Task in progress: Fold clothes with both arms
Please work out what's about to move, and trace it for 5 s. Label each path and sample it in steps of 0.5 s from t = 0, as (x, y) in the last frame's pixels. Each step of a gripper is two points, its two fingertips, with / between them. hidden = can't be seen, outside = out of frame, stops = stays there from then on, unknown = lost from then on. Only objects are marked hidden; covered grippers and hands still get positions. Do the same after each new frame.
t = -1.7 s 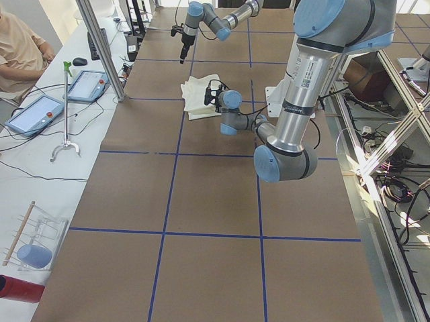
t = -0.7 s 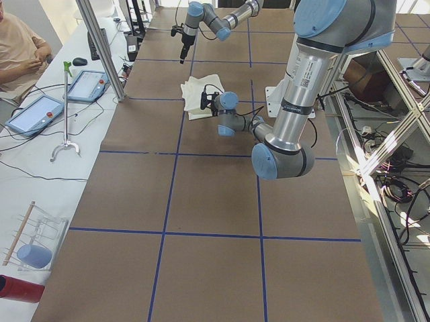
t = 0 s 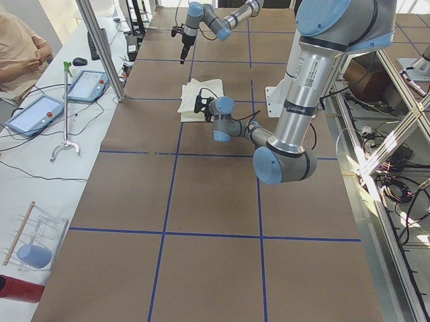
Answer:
robot's left gripper: (205, 110)/(205, 110) (199, 116)/(199, 112) (197, 114)/(199, 98) (206, 111)/(207, 95) (209, 115)/(209, 100) (210, 120)/(211, 105) (212, 119)/(213, 103) (199, 115)/(202, 100) (186, 115)/(194, 102) (167, 135)/(181, 124) (176, 182)/(186, 164)
robot's right gripper: (182, 64)/(185, 57) (182, 64)/(185, 57) (182, 64)/(185, 57) (182, 64)/(185, 57) (183, 63)/(186, 57) (183, 64)/(186, 57) (183, 64)/(186, 57) (183, 54)/(186, 47) (195, 27)/(195, 19) (213, 6)/outside (226, 3)/outside

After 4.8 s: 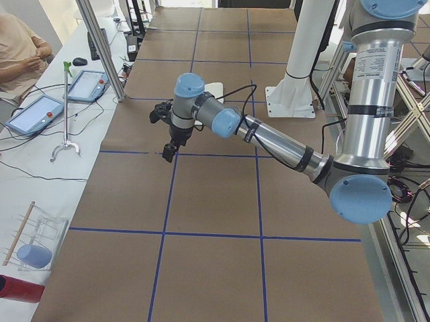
robot's left gripper: (169, 160)/(182, 145) (193, 207)/(200, 186) (213, 232)/(218, 209) (210, 231)/(216, 208) (208, 228)/(214, 205) stops

